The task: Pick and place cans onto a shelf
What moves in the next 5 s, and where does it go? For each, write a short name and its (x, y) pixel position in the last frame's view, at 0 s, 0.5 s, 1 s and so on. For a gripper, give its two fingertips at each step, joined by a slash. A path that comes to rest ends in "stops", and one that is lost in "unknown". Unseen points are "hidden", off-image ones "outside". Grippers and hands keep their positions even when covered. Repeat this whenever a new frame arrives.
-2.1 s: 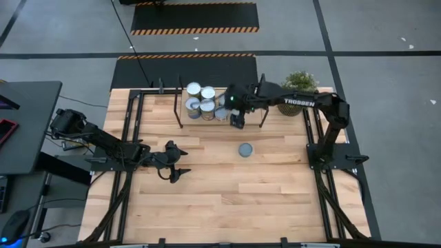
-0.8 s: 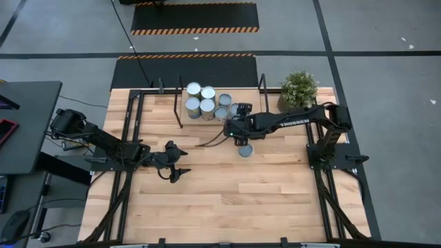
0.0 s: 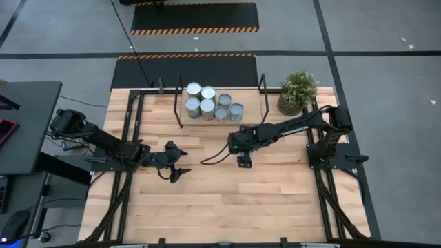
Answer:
short teal can: (245, 150) hidden hidden hidden hidden hidden hidden hidden hidden (249, 116) (249, 116)
robot's left gripper: (188, 155)/(191, 170) (188, 155)/(191, 170) (188, 155)/(191, 170) (188, 155)/(191, 170) (188, 155)/(191, 170) (188, 155)/(191, 170) (188, 155)/(191, 170) (188, 155)/(191, 170) (188, 154)/(191, 169) (191, 152)/(193, 169) (183, 147)/(185, 165)
robot's right gripper: (238, 158)/(239, 143) (243, 155)/(244, 140) (245, 155)/(246, 142) (244, 142)/(246, 129) (249, 130)/(252, 117) (249, 126)/(252, 113) (249, 126)/(251, 114) (247, 123)/(251, 111) (249, 124)/(253, 110) (247, 119)/(253, 104) (250, 125)/(256, 110)

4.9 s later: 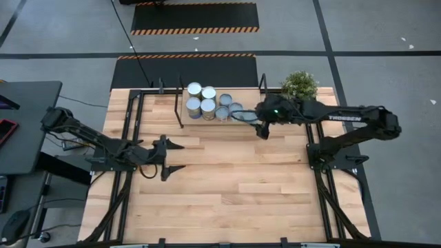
robot's left gripper: (185, 148)/(186, 166) (178, 141)/(181, 159) (171, 136)/(175, 153) (166, 130)/(170, 147) (167, 131)/(171, 149) (165, 119)/(172, 134) (162, 114)/(170, 128) stops
robot's right gripper: (250, 124)/(255, 109) (257, 127)/(262, 112) (262, 132)/(265, 117) (266, 134)/(269, 120) (270, 129)/(273, 117) (274, 119)/(276, 109) (275, 114)/(279, 105) stops

